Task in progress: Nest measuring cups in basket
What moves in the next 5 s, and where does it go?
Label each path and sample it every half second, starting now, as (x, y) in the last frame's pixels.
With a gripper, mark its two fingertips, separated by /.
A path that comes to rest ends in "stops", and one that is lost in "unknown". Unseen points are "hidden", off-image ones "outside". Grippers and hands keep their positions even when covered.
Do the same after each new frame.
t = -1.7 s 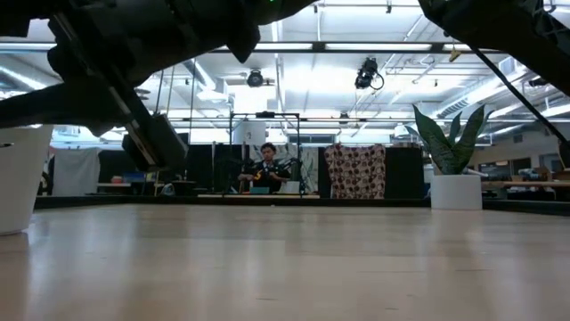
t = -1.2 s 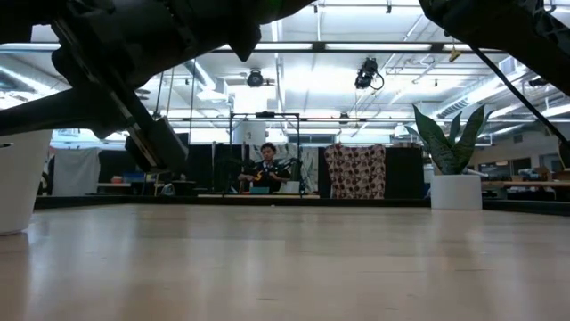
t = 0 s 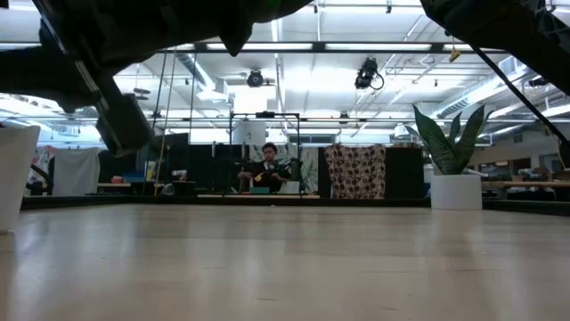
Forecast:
white plastic basket: (13, 177) (20, 179) (22, 179) (22, 179) (22, 179) (22, 179) (25, 180) (34, 182) stops
robot's right gripper: outside outside outside outside outside/(4, 126) outside outside outside outside outside/(21, 154) (23, 146)/(77, 193)

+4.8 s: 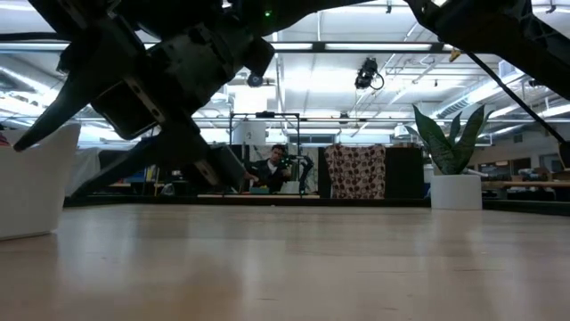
robot's right gripper: (25, 146)/(80, 193) (8, 138)/(59, 187) (2, 122)/(5, 125) outside outside outside (68, 100)/(68, 100) (53, 138)/(53, 138) (65, 185)/(65, 185) (63, 175)/(63, 175) (55, 167)/(55, 168)

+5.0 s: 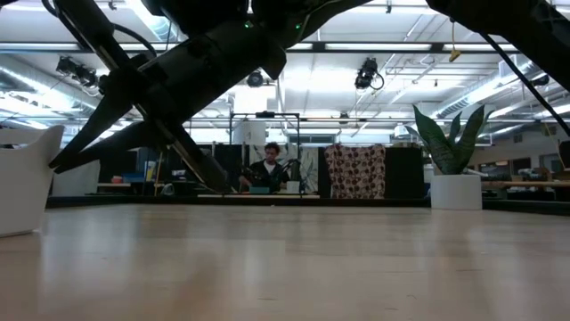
robot's right gripper: (55, 167)/(55, 168) (52, 165)/(52, 165) (35, 147)/(36, 147) (38, 147)/(38, 147) (38, 147)/(38, 147) (38, 147)/(38, 147) (35, 144)/(35, 144) (29, 135)/(29, 135) (45, 133)/(45, 133) (53, 107)/(53, 107) outside

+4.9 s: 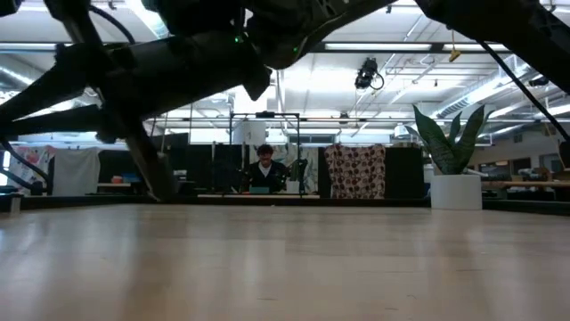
robot's left gripper: outside outside (8, 46)/(8, 46) outside outside outside outside outside outside outside outside
robot's right gripper: outside outside (40, 52)/(40, 52) outside outside outside outside outside outside outside (453, 14)/(452, 15)

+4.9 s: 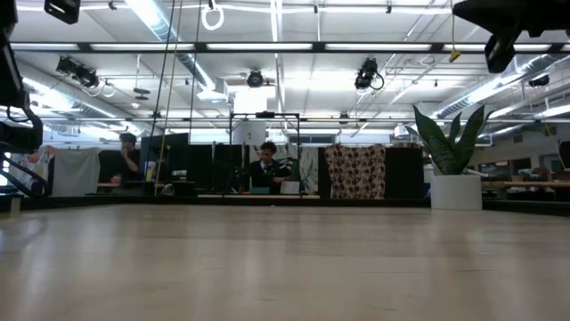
robot's left gripper: outside outside outside (5, 10)/(5, 10) (66, 45)/(65, 43) (59, 88)/(58, 87) (53, 128)/(51, 127) (67, 39)/(65, 38) (69, 62)/(67, 61) (69, 67)/(67, 66) (72, 60)/(70, 59)
robot's right gripper: (452, 9)/(452, 11) (455, 31)/(455, 33) (458, 49)/(457, 50) (460, 83)/(459, 84) (462, 109)/(461, 109) (463, 116)/(462, 117) (461, 110)/(461, 111) (460, 105)/(459, 106) (459, 103)/(459, 104) (459, 103)/(459, 104) (471, 98)/(471, 99)

